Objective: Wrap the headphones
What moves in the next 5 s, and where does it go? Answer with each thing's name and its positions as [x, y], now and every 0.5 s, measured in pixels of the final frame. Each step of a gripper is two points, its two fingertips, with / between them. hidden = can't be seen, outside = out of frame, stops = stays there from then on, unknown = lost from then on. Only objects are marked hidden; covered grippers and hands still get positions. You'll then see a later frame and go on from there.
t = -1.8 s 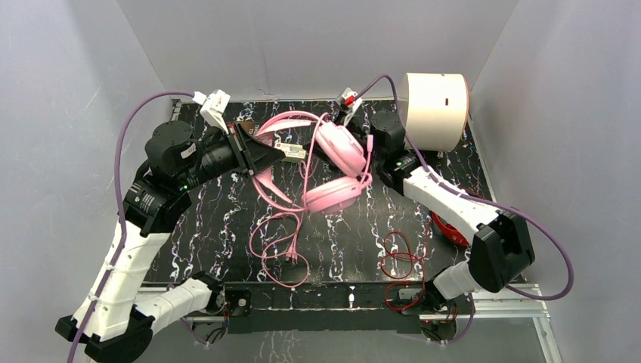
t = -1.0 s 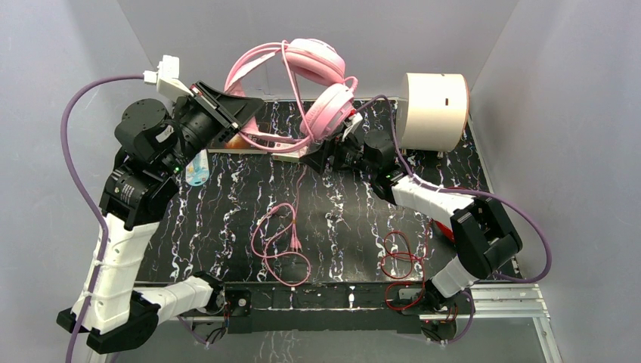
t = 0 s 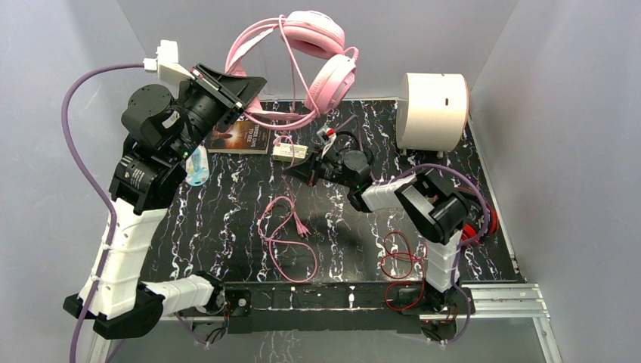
pink headphones with cable: [296, 68] [281, 41] [260, 74] [260, 154] [290, 186] [297, 135] [307, 116] [302, 79] [285, 32] [259, 57] [265, 119]
robot's left gripper: [261, 79]/[262, 78] [241, 46]/[242, 46] [200, 70]/[201, 69] [225, 141]/[226, 142] [262, 161]/[263, 161] [275, 115]/[276, 115] [278, 102]/[279, 102] [262, 56]/[262, 56] [238, 17]/[239, 16] [222, 60]/[224, 60] [227, 113]/[229, 113]
robot's right gripper: [284, 170]/[285, 170] [307, 219]/[307, 219] [338, 215]/[338, 215] [330, 141]/[330, 141] [328, 119]/[328, 119] [310, 143]/[311, 140] [309, 161]/[316, 149] [301, 163]/[309, 152] [295, 170]/[295, 170] [320, 192]/[320, 192] [336, 145]/[336, 145]

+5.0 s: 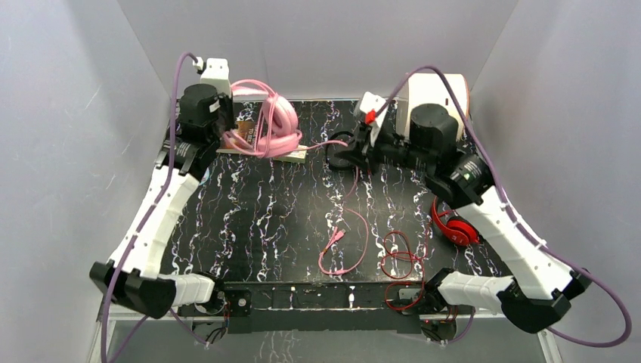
pink headphones with cable: [265, 121] [290, 181] [298, 172] [306, 135] [309, 97] [290, 82] [262, 89] [269, 136] [292, 182] [300, 187] [303, 182]
robot's left gripper: [224, 106]/[226, 106] [267, 156]/[269, 157] [276, 164]/[277, 165] [278, 136]/[278, 137] [270, 86]/[270, 86] [262, 68]/[262, 67] [253, 58]/[253, 57] [229, 110]/[230, 109] [253, 161]/[255, 161] [277, 175]/[278, 176] [286, 177]/[287, 177]
robot's right gripper: [335, 152]/[335, 152] [332, 125]/[333, 125] [329, 146]/[331, 143] [320, 153]/[329, 143] [311, 150]/[323, 143] [306, 156]/[322, 149] [301, 190]/[301, 190] [314, 217]/[315, 217] [321, 157]/[321, 157] [331, 148]/[332, 146] [329, 162]/[334, 147]

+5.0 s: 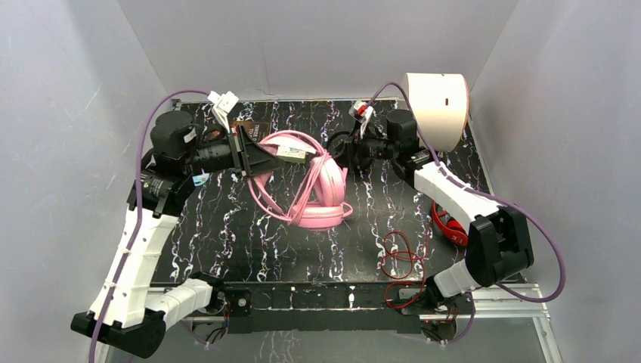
pink headphones with cable: [303, 183] [305, 157] [306, 136] [309, 127] [309, 124] [285, 116] [280, 158] [291, 194] [295, 204] [297, 221] [297, 233]
robot's left gripper: [284, 163]/[285, 163] [275, 137]/[275, 137] [274, 119]/[275, 118] [277, 110]/[278, 110] [277, 108]/[277, 108] [254, 103]/[254, 103] [260, 151]/[261, 151] [277, 181]/[278, 181] [283, 190]/[284, 190] [286, 209]/[287, 209] [285, 221]/[286, 220]
robot's right gripper: [326, 164]/[335, 149] [330, 178]/[341, 169] [337, 187]/[343, 171] [316, 192]/[324, 173] [321, 188]/[322, 186] [299, 224]/[300, 223] [304, 222]/[305, 220] [309, 199]/[309, 196] [304, 199]/[303, 197] [306, 207]/[303, 199] [310, 218]/[302, 192]

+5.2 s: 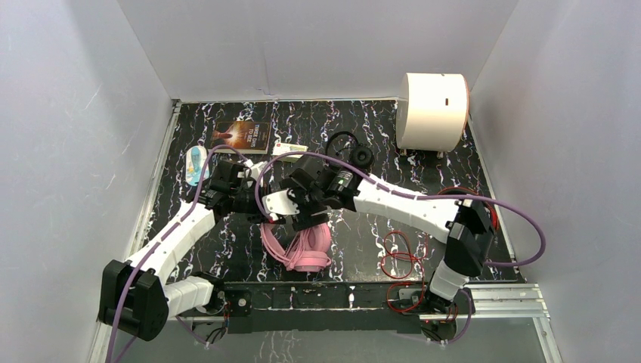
pink headphones with cable: [297, 237] [294, 232] [289, 225] [284, 226] stops
red and black headphones with cable: [463, 217] [463, 217] [463, 217] [463, 217] [463, 217] [463, 217] [463, 217] [463, 217] [463, 217] [460, 216] [431, 195]
robot's left gripper: [284, 222]/[285, 222] [278, 223]/[279, 223] [257, 220]/[258, 220] [250, 226]/[252, 226] [230, 229]/[251, 223] [223, 212]/[250, 202] [246, 244]/[260, 234] [257, 243]/[263, 239] [261, 241]/[273, 232] [248, 217]/[272, 206] [250, 199]/[276, 192]
robot's right gripper: [310, 217]/[302, 189] [316, 203]/[317, 172] [308, 205]/[325, 184] [320, 197]/[341, 180] [334, 192]/[357, 177] [345, 190]/[369, 178] [349, 185]/[375, 174] [352, 182]/[378, 171] [364, 176]/[392, 169] [422, 186]/[447, 198] [429, 209]/[432, 210]

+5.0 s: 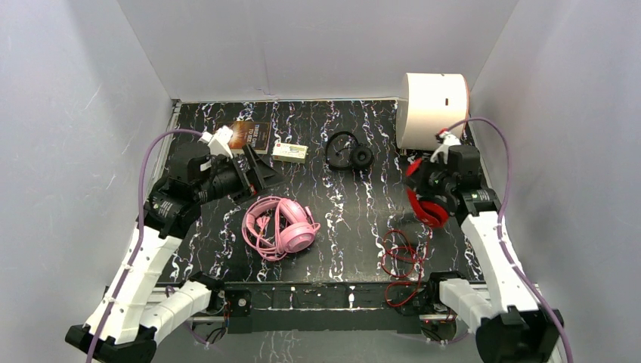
red and black headphones with cable: [433, 195] [362, 206] [349, 202] [336, 197] [303, 161] [301, 115] [305, 90] [308, 77] [317, 121] [331, 197] [319, 199]
robot's left gripper: [268, 189]/[287, 179] [315, 193]/[334, 183] [310, 193]/[331, 186] [315, 190]/[322, 189] [274, 164]/[281, 162] [274, 114]/[279, 110] [279, 94]/[283, 88] [286, 81]/[287, 77] [328, 156]/[329, 156] [320, 207]/[325, 209] [279, 191]/[286, 191]
robot's right gripper: [405, 181]/[407, 181] [335, 220]/[337, 219] [321, 220]/[323, 218] [314, 213]/[320, 207] [335, 192]/[362, 170] [375, 175]/[393, 167] [357, 198]/[364, 181] [361, 182]/[361, 181] [348, 149]/[348, 149] [359, 110]/[359, 110] [365, 129]/[365, 129]

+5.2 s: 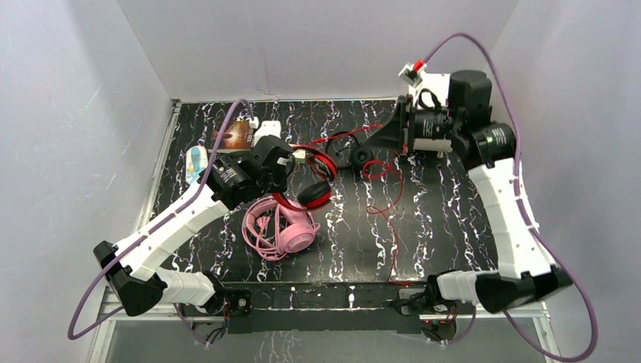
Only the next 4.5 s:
red and black headphones with cable: [306, 180] [320, 124] [341, 106] [351, 112] [351, 111] [340, 104] [328, 99] [324, 97] [304, 95] [298, 104]
robot's left gripper: [273, 179]/[280, 179] [286, 124]/[293, 122] [316, 122]/[322, 118] [325, 129]/[329, 125] [327, 129]/[330, 126] [318, 122]/[322, 118] [300, 118]/[305, 114] [300, 119]/[304, 114] [276, 116]/[281, 113] [268, 120]/[273, 116]
robot's right gripper: [363, 143]/[363, 143] [341, 182]/[341, 182] [338, 187]/[339, 186] [329, 184]/[333, 177] [322, 183]/[326, 169] [349, 177]/[364, 167] [333, 222]/[336, 202] [311, 215]/[313, 202] [347, 204]/[347, 204] [361, 217]/[361, 217]

